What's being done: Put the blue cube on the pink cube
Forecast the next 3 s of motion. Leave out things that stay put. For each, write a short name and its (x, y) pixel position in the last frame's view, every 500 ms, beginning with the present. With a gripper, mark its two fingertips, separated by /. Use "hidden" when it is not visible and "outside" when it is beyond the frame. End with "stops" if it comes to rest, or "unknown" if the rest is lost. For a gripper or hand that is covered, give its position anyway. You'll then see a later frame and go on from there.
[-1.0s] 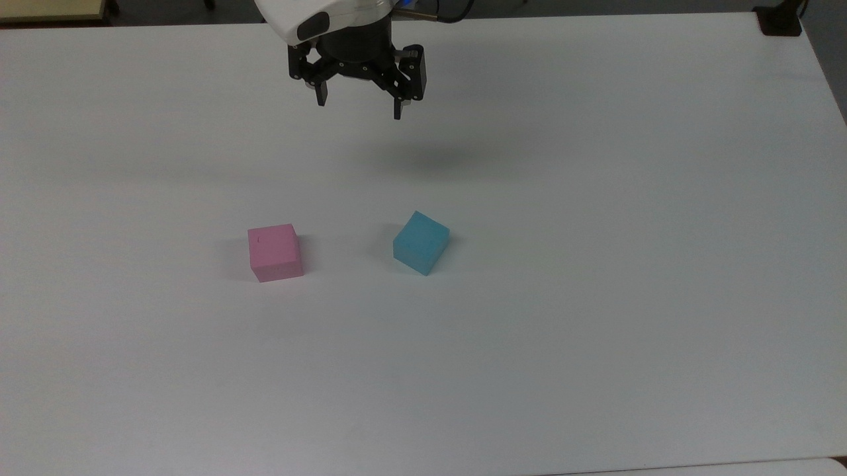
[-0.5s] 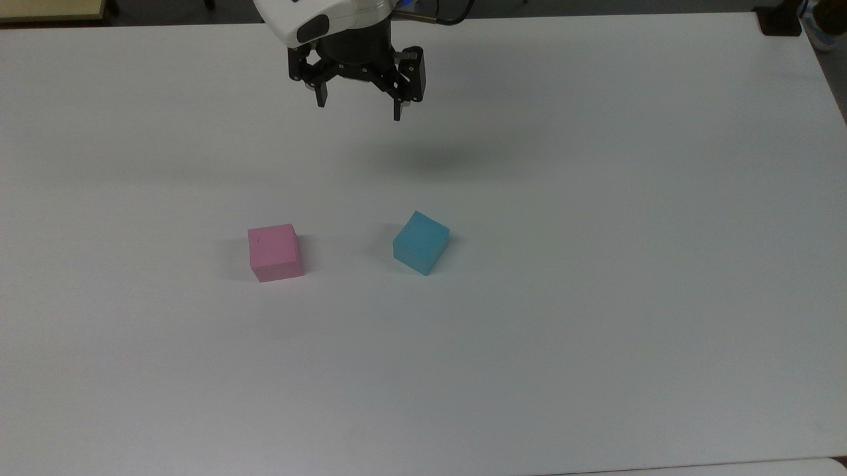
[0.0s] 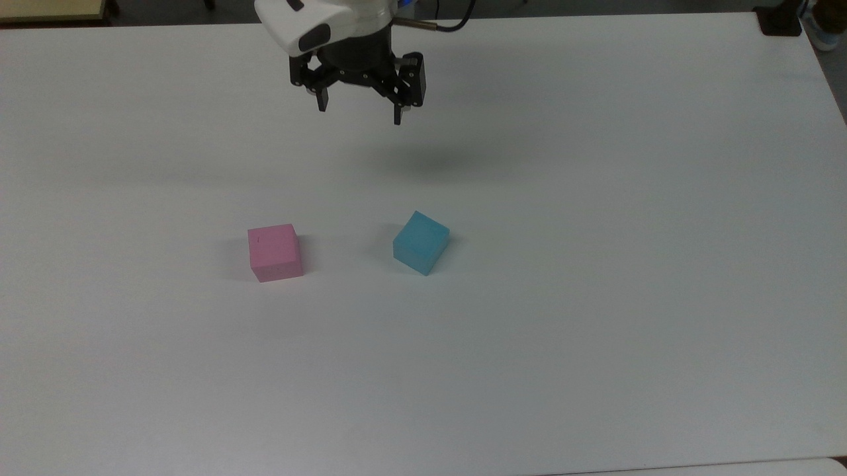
blue cube: (421, 243) (421, 243) (421, 243) (409, 245) (343, 231) (287, 231) (270, 231)
gripper: (327, 108)/(394, 119) (381, 185)/(438, 206) (400, 222)/(449, 249) (397, 245)/(430, 259) (324, 232)/(361, 240) (256, 235)/(294, 238) (236, 231)/(297, 237)

